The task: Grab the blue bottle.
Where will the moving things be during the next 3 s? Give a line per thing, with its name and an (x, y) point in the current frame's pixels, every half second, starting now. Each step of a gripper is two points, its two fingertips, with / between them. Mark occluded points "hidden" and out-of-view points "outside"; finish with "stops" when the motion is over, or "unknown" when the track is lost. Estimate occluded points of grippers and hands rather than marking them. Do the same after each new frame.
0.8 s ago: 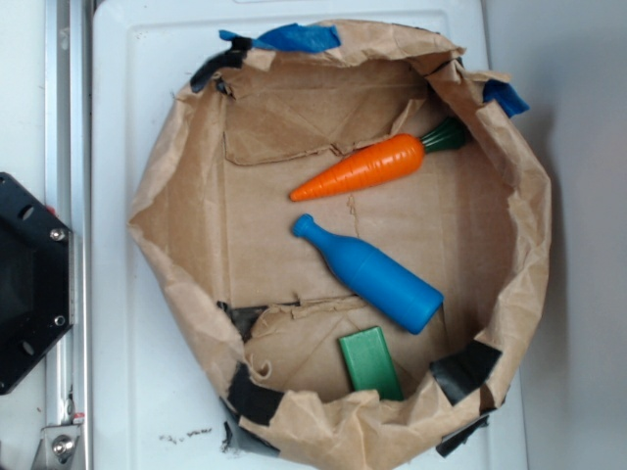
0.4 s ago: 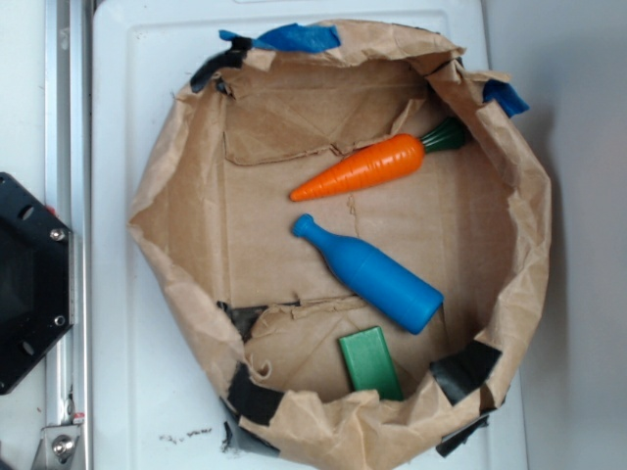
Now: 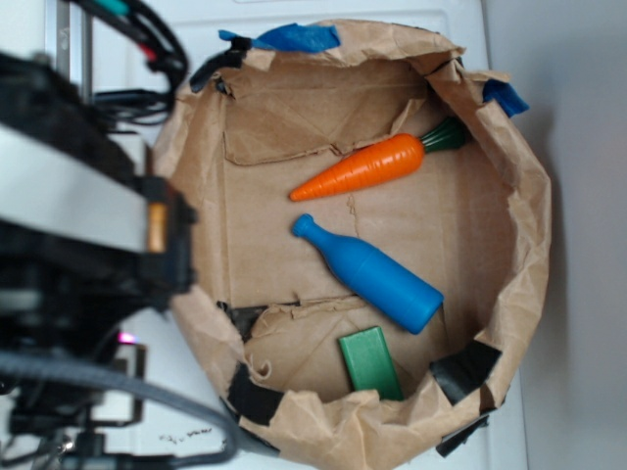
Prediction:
blue bottle: (374, 277) (374, 277) (374, 277) (374, 277) (374, 277) (377, 275) (390, 258)
robot's right gripper: (142, 195)/(138, 341) (321, 197)/(280, 320) (403, 190)/(359, 291) (401, 181)/(361, 274) (382, 181)/(345, 261) (377, 217)/(346, 272) (375, 195)/(350, 258)

